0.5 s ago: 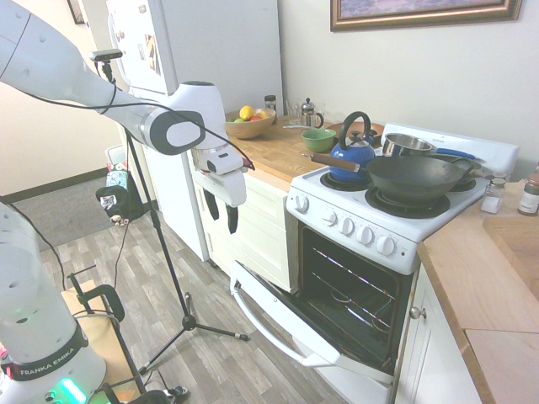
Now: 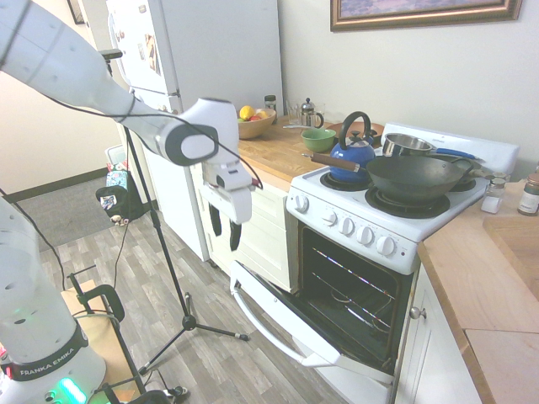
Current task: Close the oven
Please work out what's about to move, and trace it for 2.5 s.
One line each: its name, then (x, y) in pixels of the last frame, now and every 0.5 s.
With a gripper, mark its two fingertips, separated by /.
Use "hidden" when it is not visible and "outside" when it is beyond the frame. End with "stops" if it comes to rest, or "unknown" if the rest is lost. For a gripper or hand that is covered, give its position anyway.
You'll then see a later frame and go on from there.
white oven door: (310, 328) (310, 328) (310, 328) (314, 326) (324, 317) (335, 306)
gripper: (236, 253)/(222, 239) (261, 312)/(246, 294) (272, 331)/(257, 312) (281, 326)/(263, 310) (286, 278)/(267, 267) (295, 252)/(277, 243)

